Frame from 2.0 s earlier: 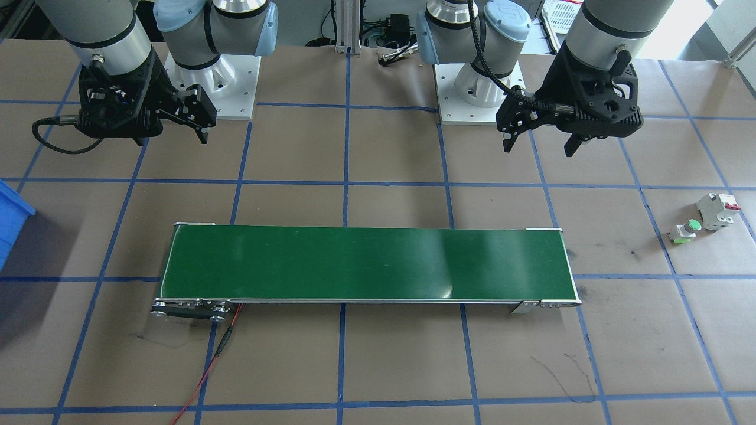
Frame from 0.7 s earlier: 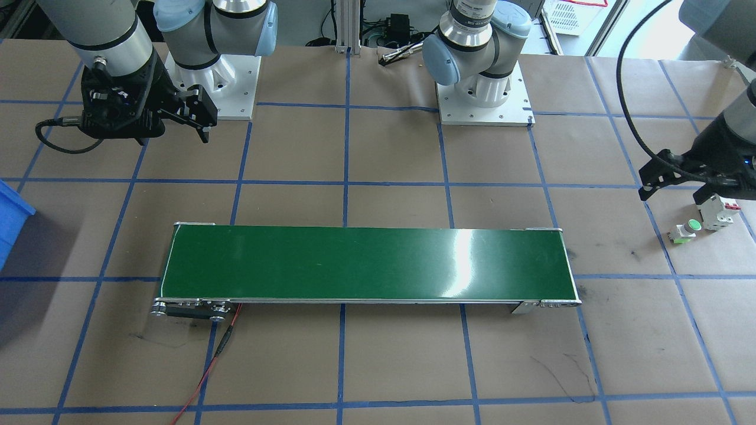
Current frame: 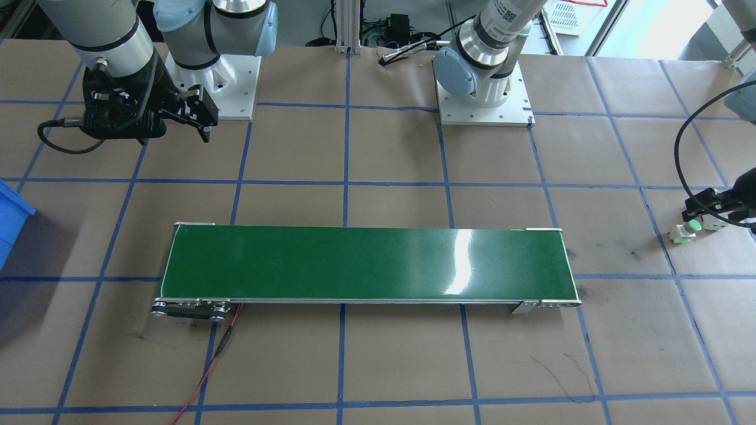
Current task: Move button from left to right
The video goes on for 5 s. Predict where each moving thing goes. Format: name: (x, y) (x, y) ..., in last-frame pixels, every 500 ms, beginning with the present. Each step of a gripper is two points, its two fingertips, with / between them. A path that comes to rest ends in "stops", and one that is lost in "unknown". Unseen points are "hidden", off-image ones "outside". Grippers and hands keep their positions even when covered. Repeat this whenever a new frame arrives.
green push button with white base: (683, 233) (683, 233) (683, 233) (683, 233) (683, 232) (687, 229) (692, 224) (658, 230) (601, 245) (578, 259) (556, 271)
robot's left gripper: (730, 217)/(687, 216) (724, 229)/(685, 227) (715, 237)/(677, 235) (707, 239)/(671, 237) (691, 236)/(677, 236) (686, 234)/(686, 234) (693, 223)/(693, 223) (640, 235)/(640, 235) (568, 259)/(568, 259) (554, 279)/(554, 279) (565, 276)/(539, 275)

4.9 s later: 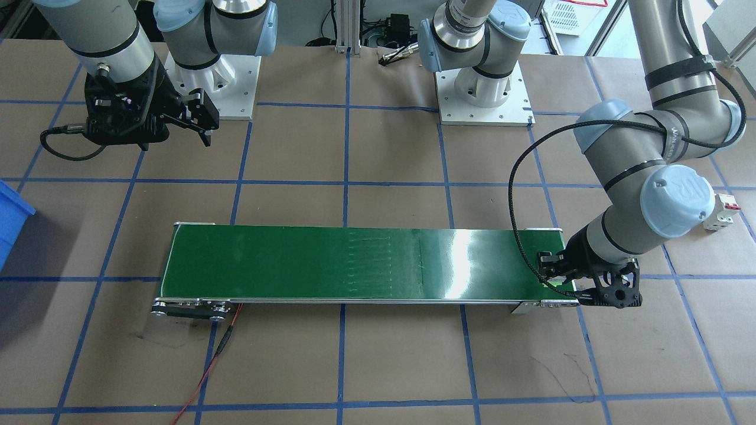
green push button with white base: (558, 272) (544, 270) (518, 268) (490, 266) (469, 266) (436, 266) (404, 266) (376, 265) (347, 264) (318, 265) (290, 265)
robot's left gripper: (561, 277)/(543, 277) (569, 264)/(525, 264) (557, 216)/(510, 217) (551, 173)/(499, 172) (554, 174)/(501, 175) (535, 174)/(482, 172) (521, 183)/(470, 180) (515, 193)/(465, 189) stops
robot's right gripper: (207, 142)/(150, 147) (207, 143)/(150, 147) (208, 145)/(150, 152) (224, 169)/(169, 179) (232, 201)/(184, 213) (227, 212)/(183, 223) (239, 225)/(192, 235) (250, 230)/(203, 237) (261, 233)/(215, 238) (284, 240)/(238, 244) (300, 250)/(256, 254)

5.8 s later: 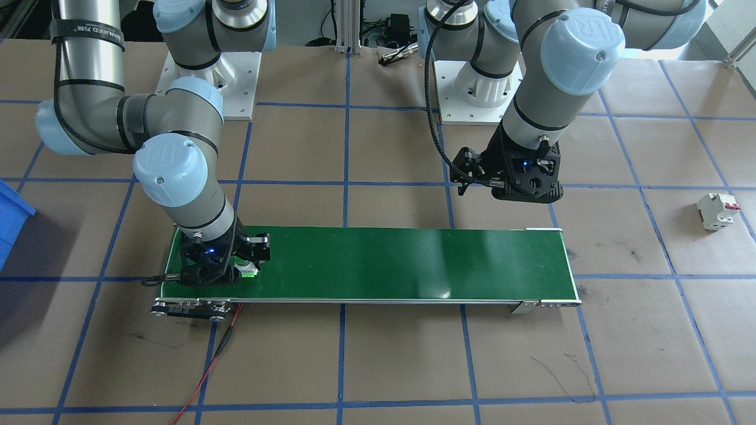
green push button with white base: (246, 266) (183, 262) hidden hidden hidden hidden hidden hidden hidden hidden hidden
robot's right gripper: (246, 268)/(246, 268) (190, 269)/(190, 269) (51, 235)/(51, 235) outside outside outside outside outside outside outside (148, 143)/(83, 155)

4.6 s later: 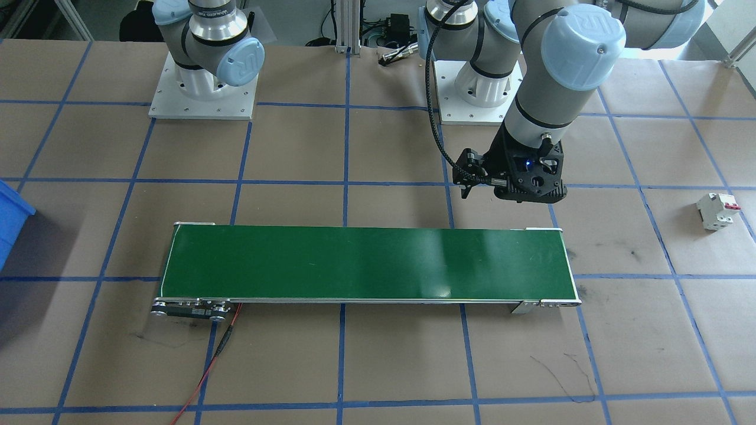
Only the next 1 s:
robot's right gripper: outside (169, 143)/(105, 153) (257, 139)/(197, 147)

